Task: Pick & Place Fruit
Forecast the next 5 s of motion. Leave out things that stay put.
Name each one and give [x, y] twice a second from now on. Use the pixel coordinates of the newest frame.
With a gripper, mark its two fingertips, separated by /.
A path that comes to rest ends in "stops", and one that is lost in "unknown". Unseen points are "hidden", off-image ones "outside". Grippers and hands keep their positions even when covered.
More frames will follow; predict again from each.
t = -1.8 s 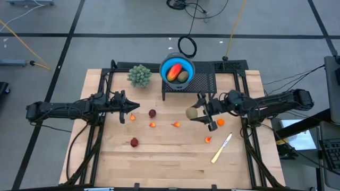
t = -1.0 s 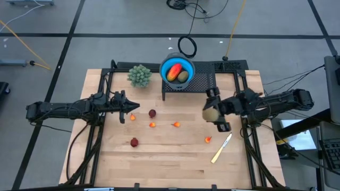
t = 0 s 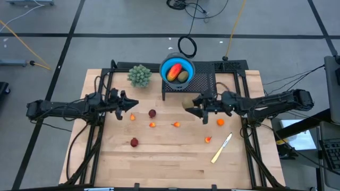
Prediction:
brown kiwi: [188, 103] [189, 110] [191, 114] [192, 116] [193, 121] [194, 124] [194, 124] [194, 124] [194, 123] stops
robot's left gripper: [139, 102]/[139, 102] [147, 106]/[147, 107] [165, 113]/[165, 114] [180, 117]/[181, 118] [187, 126]/[187, 127] [188, 127]/[188, 127] [186, 123]/[190, 125] [186, 122]/[194, 126] [189, 119]/[197, 121] stops
robot's right gripper: [186, 109]/[186, 103] [188, 117]/[189, 110] [190, 119]/[191, 111] [192, 120]/[192, 112] [193, 126]/[193, 118] [193, 127]/[193, 120] [194, 127]/[193, 120] [193, 128]/[193, 120] [194, 128]/[193, 120] [192, 127]/[192, 119] [191, 125]/[192, 117]

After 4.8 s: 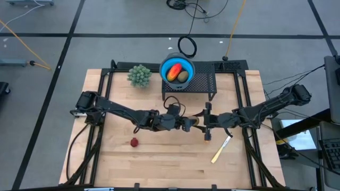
brown kiwi: [193, 121] [191, 122] [190, 122] [189, 116] [187, 108] [186, 98] [186, 81] [182, 68] [181, 66] [181, 68] [180, 70]
robot's left gripper: [190, 117]/[196, 120] [192, 118]/[196, 120] [190, 120]/[194, 121] [186, 121]/[191, 123] [186, 111]/[190, 113] [188, 94]/[192, 98] [186, 76]/[190, 81] [181, 62]/[185, 67] [179, 59]/[183, 65] [179, 61]/[183, 67] [179, 65]/[183, 71]
robot's right gripper: [191, 125]/[192, 117] [191, 125]/[192, 117] [193, 126]/[193, 117] [200, 131]/[200, 122] [206, 127]/[205, 125] [214, 126]/[214, 126] [224, 121]/[224, 121] [223, 121]/[223, 121] [221, 123]/[221, 123] stops

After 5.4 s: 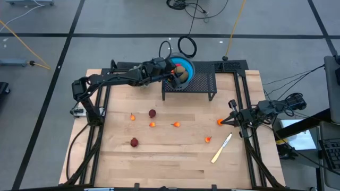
brown kiwi: [180, 71] [178, 73] [178, 73] [177, 74] [176, 76] stops
robot's left gripper: [178, 67]/[182, 73] [177, 69]/[181, 74] [177, 69]/[181, 75] [177, 64]/[183, 72] [179, 75]/[183, 82] [185, 96]/[185, 96] [183, 111]/[183, 112] [173, 128]/[173, 129] [156, 129]/[156, 130] [145, 126]/[145, 126] [139, 131]/[139, 132]

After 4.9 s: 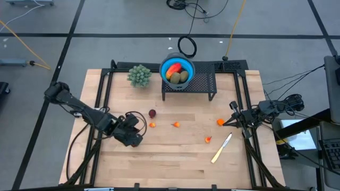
dark red pomegranate: [134, 142] [134, 142] [134, 142] [134, 142] hidden hidden hidden hidden [139, 131] [137, 122] [135, 115]
robot's left gripper: [140, 131]/[140, 131] [134, 133]/[134, 133] [131, 137]/[132, 137] [128, 137]/[135, 140] [130, 140]/[139, 144] [130, 140]/[140, 143] [129, 142]/[138, 145] [133, 142]/[138, 143] [138, 136]/[142, 139] [139, 121]/[143, 124] [138, 114]/[141, 117]

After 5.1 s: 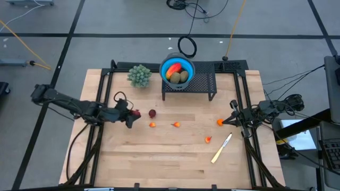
dark red pomegranate: [135, 114] [140, 108] [127, 104] [113, 100] [115, 92] [120, 86] [126, 88] [134, 85] [145, 75] [157, 72] [169, 70]
robot's left gripper: [138, 113]/[141, 116] [144, 107]/[144, 111] [132, 102]/[127, 107] [118, 100]/[112, 107] [123, 84]/[117, 88] [127, 87]/[122, 89] [132, 89]/[128, 92] [137, 83]/[137, 85] [147, 72]/[150, 75] [161, 65]/[164, 69] [175, 63]/[178, 68]

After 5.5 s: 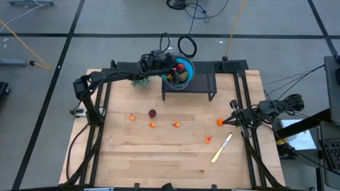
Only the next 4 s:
dark red pomegranate: [180, 68] [182, 70] [182, 71] [183, 71] [185, 73] [187, 74] stops
robot's left gripper: [182, 65]/[185, 70] [185, 68]/[187, 74] [184, 68]/[187, 74] [183, 68]/[186, 74] [182, 67]/[186, 75] [177, 63]/[181, 71] [169, 90]/[173, 97] [157, 102]/[164, 106] [152, 107]/[160, 111]

